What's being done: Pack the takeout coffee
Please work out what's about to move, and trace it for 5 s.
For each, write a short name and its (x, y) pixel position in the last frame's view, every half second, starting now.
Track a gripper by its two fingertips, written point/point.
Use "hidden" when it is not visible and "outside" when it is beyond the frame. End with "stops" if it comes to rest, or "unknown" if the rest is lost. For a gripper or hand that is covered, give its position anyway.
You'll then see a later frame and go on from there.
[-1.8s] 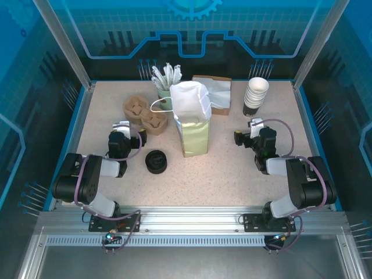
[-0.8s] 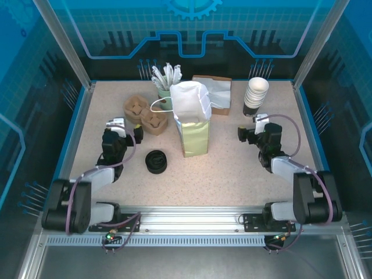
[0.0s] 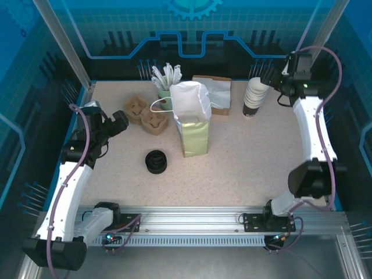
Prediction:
green paper cup: (257, 90) (257, 90) (257, 90) (257, 90) (258, 91) (259, 92) (254, 102) (225, 152) (206, 166) (196, 170) (195, 171)
robot's left gripper: (100, 127)/(121, 117) (107, 130)/(127, 120) (108, 130)/(128, 120) (108, 130)/(128, 121) (108, 131)/(128, 121) (108, 127)/(129, 117) (117, 140)/(137, 132) (126, 158)/(144, 150) (132, 163)/(148, 156) (136, 163)/(151, 157) (138, 164)/(151, 160)
robot's right gripper: (266, 76)/(284, 83) (262, 84)/(273, 89) (264, 85)/(270, 87) (265, 87)/(269, 88) (267, 86)/(267, 86) (280, 67)/(280, 67) (268, 106)/(268, 106) (235, 155)/(235, 155) (212, 162)/(212, 162) (207, 165)/(207, 165) (203, 164)/(205, 164)

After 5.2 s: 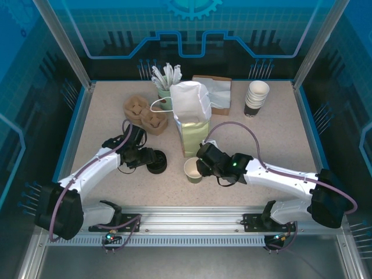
black cup lid: (156, 160) (156, 160) (158, 159) (157, 157) (156, 157) (158, 160) (162, 159) (173, 157) (192, 151) (214, 157) (218, 162)
robot's left gripper: (140, 163)/(152, 159) (144, 161)/(150, 159) (146, 160)/(149, 160) (147, 159)/(149, 159) (144, 158)/(147, 158) (146, 162)/(149, 162) (151, 159)/(154, 159) (155, 159)/(158, 159) (162, 149)/(174, 151) (195, 148)/(203, 162) (207, 156)/(208, 173)
robot's right gripper: (201, 164)/(206, 163) (201, 159)/(209, 157) (207, 157)/(215, 155) (208, 157)/(216, 155) (198, 157)/(206, 156) (177, 158)/(187, 156) (170, 157)/(180, 155) (175, 157)/(177, 156) (193, 149)/(194, 149) (223, 156)/(224, 156) (229, 165)/(229, 165)

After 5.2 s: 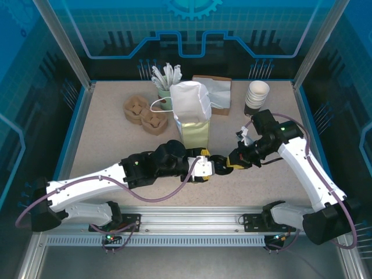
black cup lid: (220, 164) (221, 166) (221, 166) (217, 166) (212, 165) (208, 164) (202, 165) (196, 167) stops
robot's left gripper: (209, 156)/(210, 172) (211, 159)/(211, 170) (213, 163)/(211, 172) (212, 167)/(211, 172) (212, 166)/(212, 168) (198, 166)/(198, 167) (190, 172)/(190, 172) (186, 170)/(186, 170) (186, 166)/(186, 166) (183, 168)/(185, 167) (185, 169)/(186, 168)
robot's right gripper: (228, 165)/(229, 165) (229, 168)/(229, 168) (229, 168)/(229, 168) (229, 168)/(229, 168) (232, 158)/(238, 161) (241, 150)/(251, 151) (231, 158)/(239, 161) (225, 163)/(232, 166) (215, 160)/(221, 163) (206, 160)/(212, 163) (204, 161)/(211, 164)

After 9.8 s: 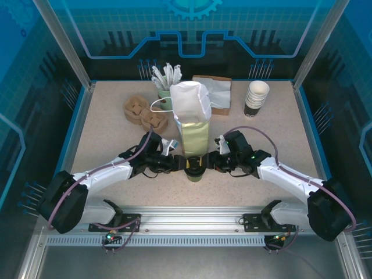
green paper cup: (195, 170) (195, 170) (195, 170) (193, 169) (187, 169) (183, 169) (180, 169) stops
black cup lid: (195, 166) (195, 166) (195, 166) (193, 166) (187, 166) (183, 165) (180, 165) stops
robot's left gripper: (183, 168)/(189, 167) (183, 163)/(190, 161) (175, 160)/(184, 159) (168, 160)/(178, 160) (168, 160)/(177, 160) (163, 160)/(173, 159) (147, 147)/(159, 143) (135, 134)/(145, 126) (136, 126)/(145, 118) (138, 124)/(147, 116) (142, 123)/(150, 115)
robot's right gripper: (201, 164)/(207, 166) (201, 163)/(210, 166) (201, 164)/(212, 167) (201, 166)/(211, 169) (191, 166)/(199, 168) (183, 166)/(192, 167) (187, 157)/(198, 157) (208, 149)/(218, 147) (220, 147)/(229, 145) stops

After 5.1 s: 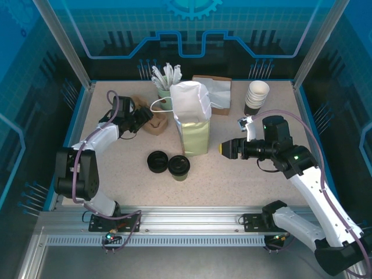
brown pulp cup carrier: (145, 113) (146, 113) (148, 112) (149, 108) (136, 95) (118, 75) (165, 81) (189, 93) (197, 97) (199, 98) (205, 100)
robot's left gripper: (142, 123)/(151, 116) (144, 122)/(151, 115) (146, 118)/(149, 115) (147, 115)/(148, 114) (136, 106)/(137, 106) (120, 93)/(120, 93) (156, 100)/(156, 100) (176, 109)/(176, 110) (183, 113)/(183, 113) (184, 113)/(184, 114) (178, 106)/(183, 113)
robot's right gripper: (219, 147)/(228, 146) (219, 147)/(227, 146) (219, 147)/(227, 145) (219, 146)/(228, 145) (220, 141)/(228, 139) (223, 126)/(230, 122) (216, 117)/(221, 111) (216, 119)/(220, 112) (215, 121)/(217, 116) (215, 119)/(215, 119) (224, 121)/(224, 121)

